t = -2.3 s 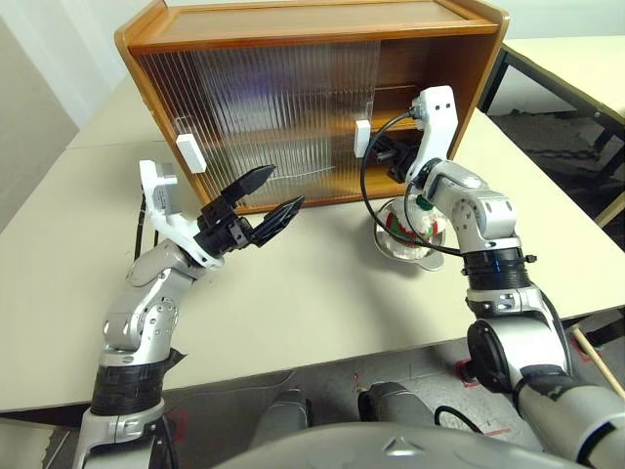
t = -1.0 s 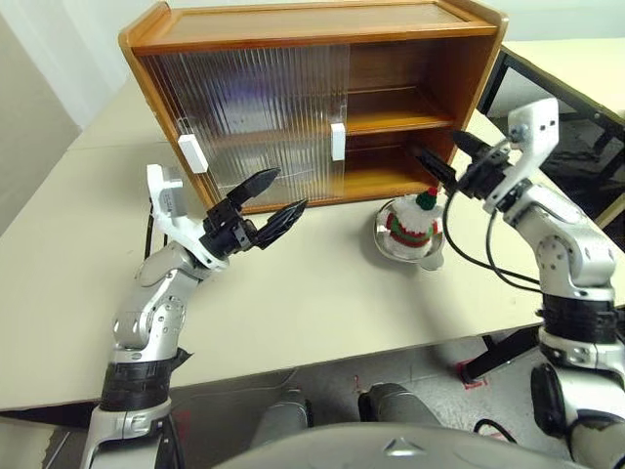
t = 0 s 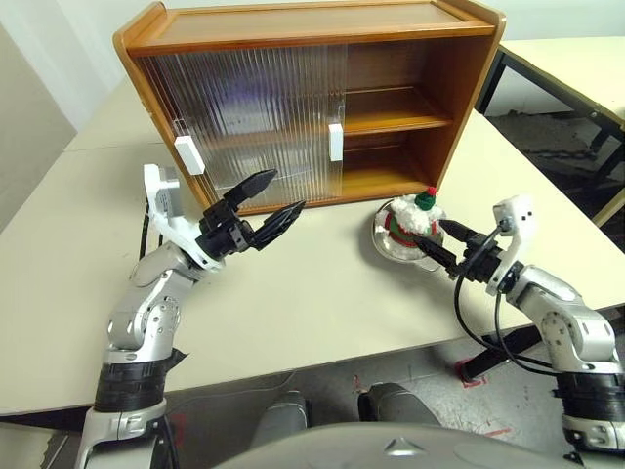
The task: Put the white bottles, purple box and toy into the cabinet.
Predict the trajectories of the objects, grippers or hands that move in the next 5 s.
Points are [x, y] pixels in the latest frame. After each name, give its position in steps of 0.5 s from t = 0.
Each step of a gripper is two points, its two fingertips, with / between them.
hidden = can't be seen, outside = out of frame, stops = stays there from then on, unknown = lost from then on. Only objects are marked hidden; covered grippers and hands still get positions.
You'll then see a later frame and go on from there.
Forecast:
white plush toy with green hat: [412, 226] [413, 222] [413, 218] [420, 135] [414, 94] [403, 84] stops
right gripper: [412, 237]/[438, 221] [410, 225]/[430, 213] [413, 212]/[424, 206] [422, 130]/[432, 127] [415, 89]/[426, 86] [400, 80]/[416, 74] [396, 74]/[431, 62] [423, 132]/[440, 118] [449, 189]/[448, 174] [454, 234]/[453, 216] [453, 278]/[454, 258]

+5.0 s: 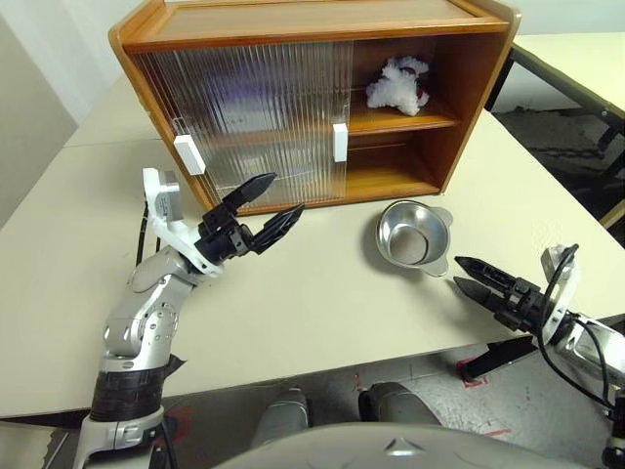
steel bowl with handles: [411, 234] [415, 235] [411, 233] [408, 233] [407, 233] [406, 234] [406, 234] [405, 231] [404, 211] [401, 176] [392, 156]
right gripper: [453, 278]/[454, 258] [435, 277]/[434, 254] [433, 261]/[433, 250] [432, 261]/[432, 248] [429, 266]/[431, 248] [422, 270]/[424, 248] [411, 273]/[411, 250] [410, 269]/[407, 254] [410, 244]/[408, 238] [402, 205]/[400, 198] [386, 178]/[386, 171]

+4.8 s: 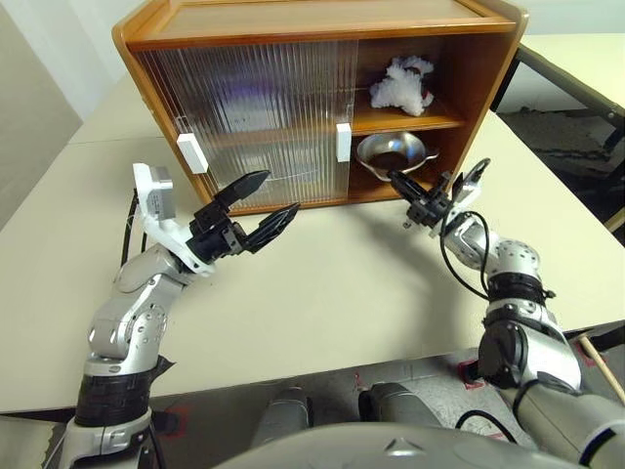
ribbed glass sliding door: [268, 128] [268, 128] [268, 128] [268, 128] [268, 128] [268, 128] [290, 122] [353, 117] [380, 115] [403, 114] [403, 114]
right gripper: [389, 179]/[388, 172] [383, 177]/[384, 169] [384, 184]/[389, 166] [399, 189]/[402, 169] [357, 179]/[359, 174] [316, 160]/[321, 155] [338, 143]/[343, 139] [402, 135]/[410, 133] [421, 133]/[443, 130] [436, 131]/[469, 128] [454, 142]/[466, 140]

